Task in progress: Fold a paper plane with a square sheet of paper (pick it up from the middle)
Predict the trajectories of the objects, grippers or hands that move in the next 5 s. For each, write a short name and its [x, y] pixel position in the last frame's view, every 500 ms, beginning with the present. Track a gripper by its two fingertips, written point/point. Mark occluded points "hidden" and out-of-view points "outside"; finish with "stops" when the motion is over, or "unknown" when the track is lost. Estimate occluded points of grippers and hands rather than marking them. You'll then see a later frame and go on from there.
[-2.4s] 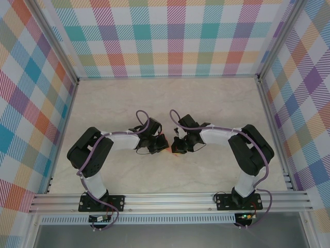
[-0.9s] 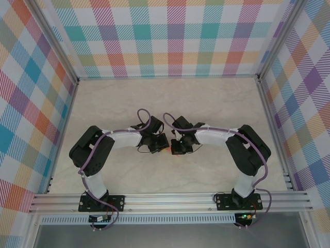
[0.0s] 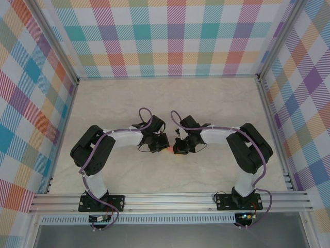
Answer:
robot's left gripper: [166, 147]/[167, 147] [166, 146]/[169, 145] [171, 147]/[173, 147] [171, 149]/[172, 149] [169, 148]/[170, 147] [168, 146]/[169, 146] [166, 145]/[167, 145] [161, 142]/[162, 141] [159, 140]/[160, 140] [158, 140]/[159, 140] [155, 139]/[156, 138]

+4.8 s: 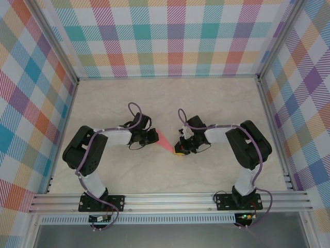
robot's left gripper: [156, 139]/[157, 139] [150, 137]/[150, 136] [144, 134]/[145, 134] [146, 134]/[148, 133] [160, 144]/[161, 144] [158, 141]/[158, 141] stops
robot's right gripper: [175, 154]/[175, 154] [175, 154]/[175, 154] [175, 154]/[175, 154] [175, 154]/[175, 154] [175, 154]/[175, 154] [175, 153]/[175, 153] [166, 145]/[166, 145] [169, 150]/[169, 150] [175, 154]/[175, 154] [180, 158]/[180, 158] [173, 147]/[173, 147]

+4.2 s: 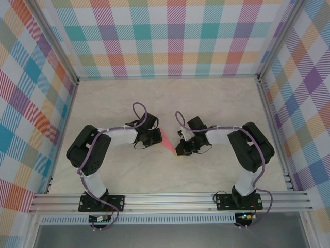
robot's left gripper: [159, 140]/[159, 140] [159, 140]/[159, 140] [159, 140]/[159, 140] [158, 140]/[159, 139] [149, 136]/[150, 135] [137, 134]/[139, 133] [135, 135]/[143, 132] [156, 134]/[167, 133] [156, 136]/[166, 137] [154, 141]/[162, 140] [158, 140]/[159, 140]
robot's right gripper: [176, 155]/[176, 155] [180, 156]/[180, 156] [171, 149]/[171, 149] [173, 152]/[173, 152] [173, 151]/[173, 151] [171, 150]/[174, 150] [179, 134]/[192, 136] [192, 139]/[208, 143] stops

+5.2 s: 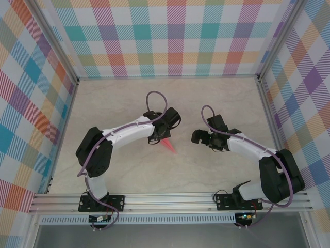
pink folded paper plane: [161, 136] [167, 138] [174, 139] [174, 143] [173, 143] [173, 143] [174, 143] [177, 143] [178, 143] [176, 142] [173, 132]
robot's left gripper: [158, 135]/[158, 135] [165, 132]/[165, 132] [169, 136]/[169, 136] [167, 142]/[167, 142] [167, 142]/[167, 142] [167, 142]/[167, 142] [167, 142]/[167, 142] [153, 140]/[161, 137] [131, 146]/[147, 140] [127, 148]/[144, 140] [123, 150]/[141, 143]
robot's right gripper: [195, 139]/[211, 143] [197, 134]/[213, 140] [184, 140]/[191, 142] [172, 142]/[179, 144] [171, 148]/[179, 149] [170, 151]/[177, 152] [172, 153]/[177, 153] [179, 151]/[179, 151] [178, 149]/[180, 149] [177, 149]/[178, 149] [170, 129]/[171, 129]

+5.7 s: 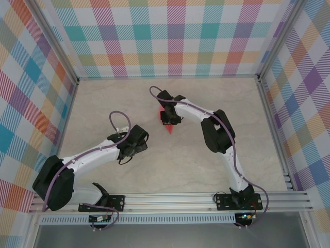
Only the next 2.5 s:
robot's left gripper: [122, 151]/[140, 144] [106, 136]/[124, 127] [92, 133]/[110, 126] [101, 127]/[118, 124] [104, 124]/[121, 123] [106, 123]/[122, 122]
robot's right gripper: [166, 123]/[170, 123] [169, 107]/[186, 107] [220, 120]/[239, 125] [221, 124]/[239, 127] [219, 118]/[237, 118] [219, 118]/[236, 119]

